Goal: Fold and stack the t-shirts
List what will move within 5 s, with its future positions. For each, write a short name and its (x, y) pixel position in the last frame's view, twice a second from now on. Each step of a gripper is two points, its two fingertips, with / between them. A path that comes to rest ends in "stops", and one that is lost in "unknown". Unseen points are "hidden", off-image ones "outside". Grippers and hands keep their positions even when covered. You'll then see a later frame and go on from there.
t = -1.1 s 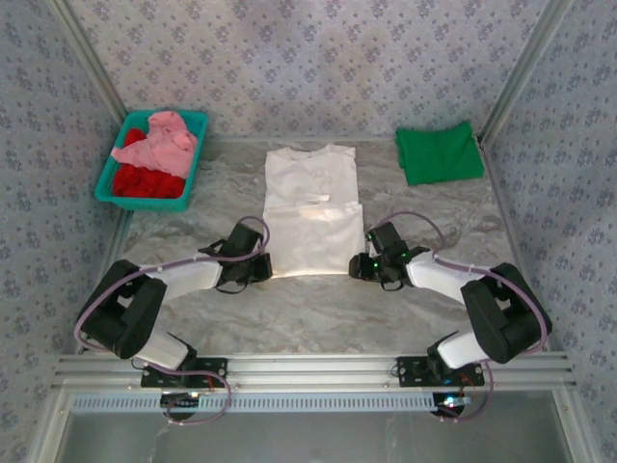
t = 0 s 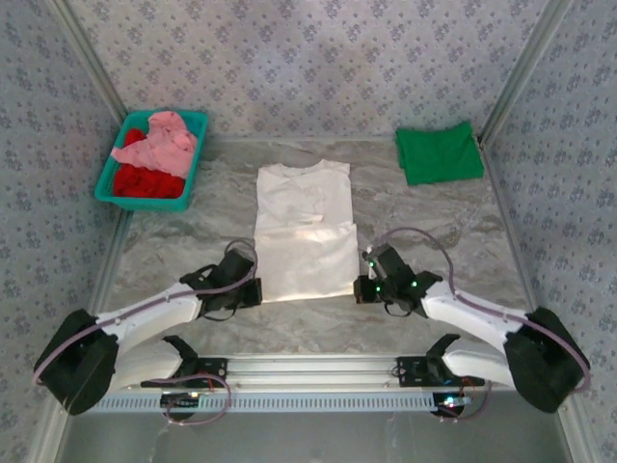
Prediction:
white t-shirt: (306, 233) (304, 220) (303, 208) (304, 202) stops
robot's left gripper: (258, 295)/(258, 295) (249, 271)/(249, 271) (245, 198)/(245, 198) (250, 169)/(250, 169) (236, 135)/(252, 132) (268, 211)/(278, 209) (261, 217)/(270, 215) (267, 200)/(279, 198) (266, 213)/(277, 211) (265, 213)/(276, 211) (252, 210)/(273, 204)
robot's right gripper: (357, 289)/(357, 289) (359, 273)/(359, 273) (354, 204)/(355, 204) (356, 172)/(356, 172) (351, 146)/(364, 149) (340, 197)/(343, 197) (339, 216)/(342, 217) (349, 183)/(367, 188) (339, 200)/(359, 203) (334, 202)/(341, 203) (336, 199)/(337, 199)

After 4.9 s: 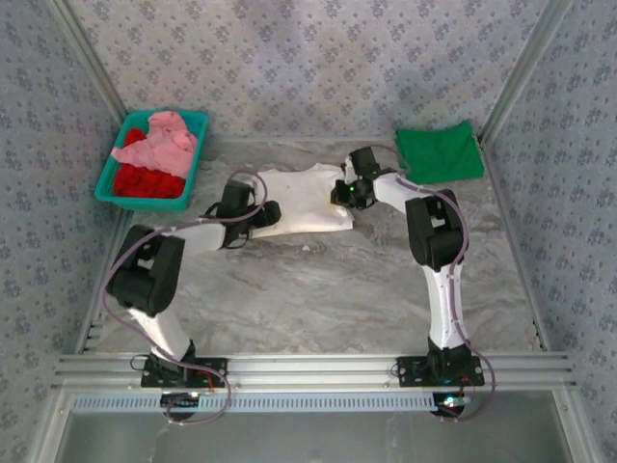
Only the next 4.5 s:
white t-shirt: (303, 202) (332, 182) (379, 151) (402, 138) (424, 136) (433, 142) (438, 150) stops
robot's left gripper: (255, 215)/(275, 210) (233, 196)/(259, 190) (234, 204)/(259, 199) (236, 212)/(262, 206) (236, 212)/(262, 207) (238, 214)/(264, 208) (239, 210)/(266, 205) (201, 206)/(232, 198) (154, 233)/(188, 223) (172, 233)/(205, 228)
robot's right gripper: (333, 200)/(334, 201) (358, 162)/(359, 162) (400, 131)/(401, 131) (418, 115)/(419, 114) (442, 113)/(443, 112) (463, 118)/(464, 118) (471, 130)/(504, 125) (461, 140)/(496, 146) (392, 201)/(427, 200) (416, 220)/(450, 223)

